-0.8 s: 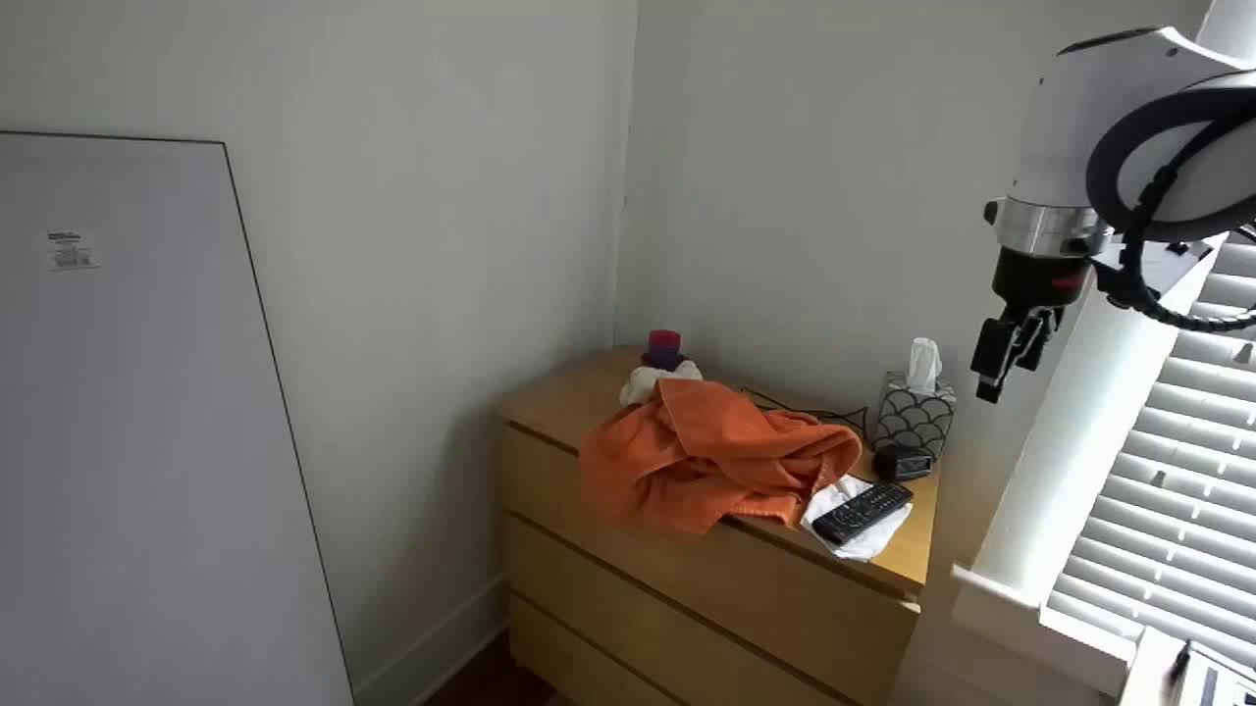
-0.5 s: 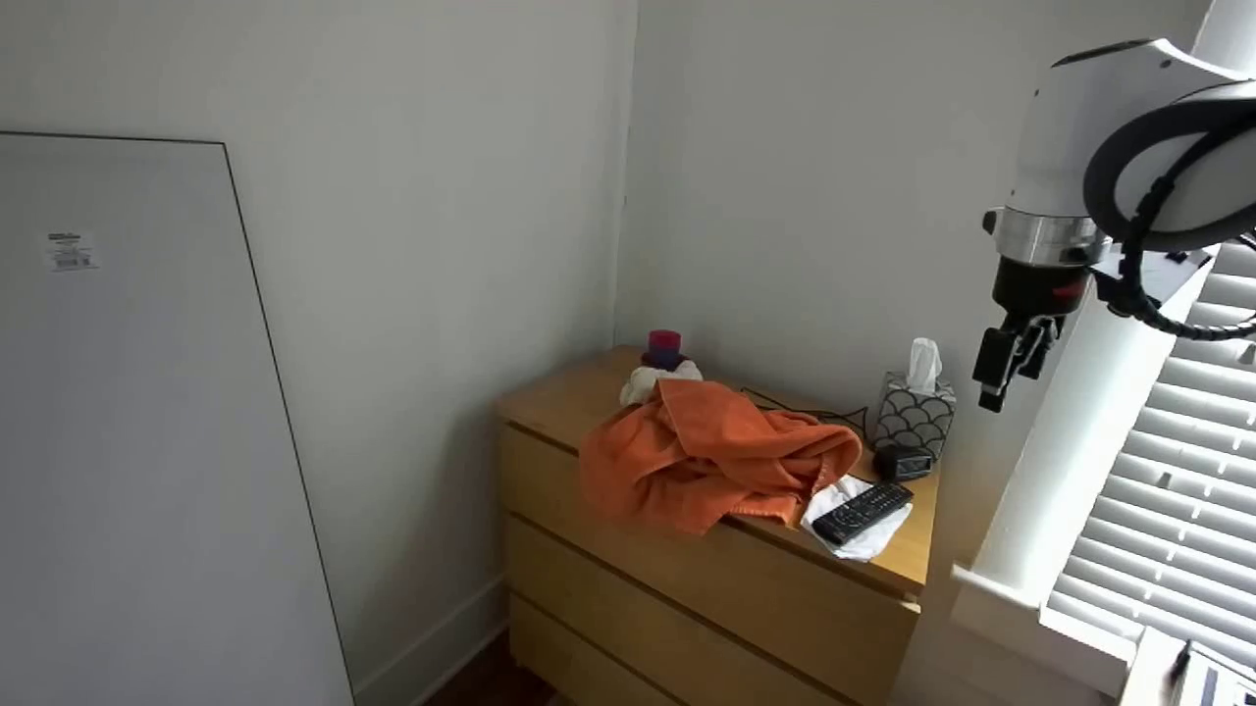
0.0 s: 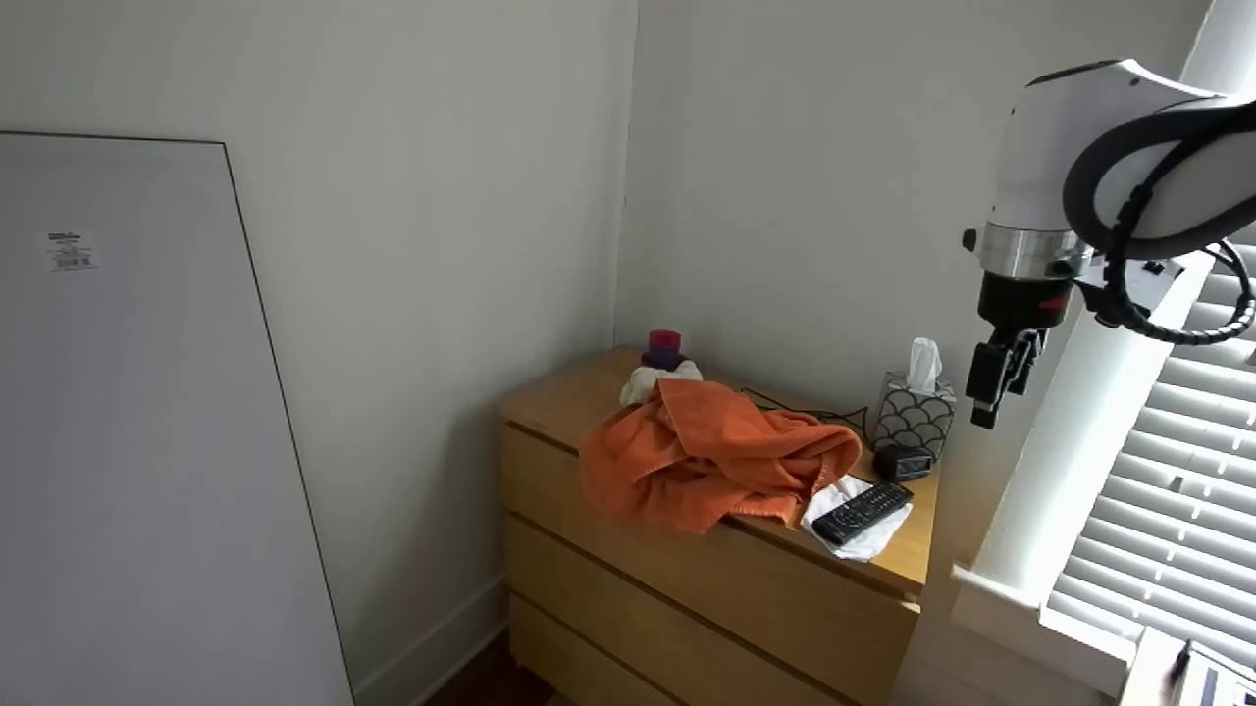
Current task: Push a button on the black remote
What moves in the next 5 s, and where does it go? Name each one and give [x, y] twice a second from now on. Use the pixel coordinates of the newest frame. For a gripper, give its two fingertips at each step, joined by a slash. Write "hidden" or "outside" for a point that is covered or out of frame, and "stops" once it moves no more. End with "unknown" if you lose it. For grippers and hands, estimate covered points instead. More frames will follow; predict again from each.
gripper: [1012, 390]/[984, 422] [934, 424]/[912, 445] [893, 459]/[886, 464] [877, 483]/[877, 483] [862, 489]/[862, 489] [859, 491]/[859, 491] [860, 488]/[859, 488] [856, 493]/[856, 493] [850, 498]/[850, 498] stops

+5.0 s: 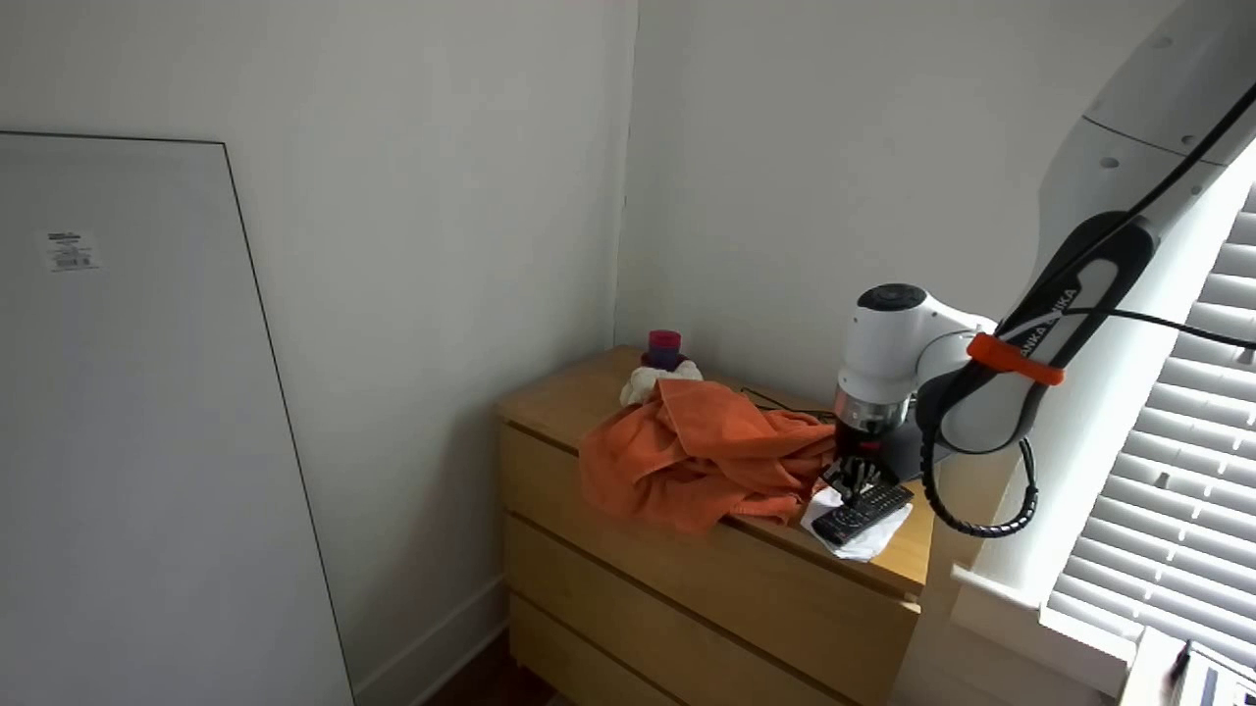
gripper: [848, 501]/[847, 501] [845, 500]/[845, 500] [841, 498]/[841, 498] [843, 495]/[843, 495] [843, 497]/[843, 497] [842, 498]/[842, 498] [840, 499]/[840, 499] [839, 497]/[838, 497] [840, 496]/[839, 496] [845, 480]/[844, 481] [858, 455]/[848, 459]

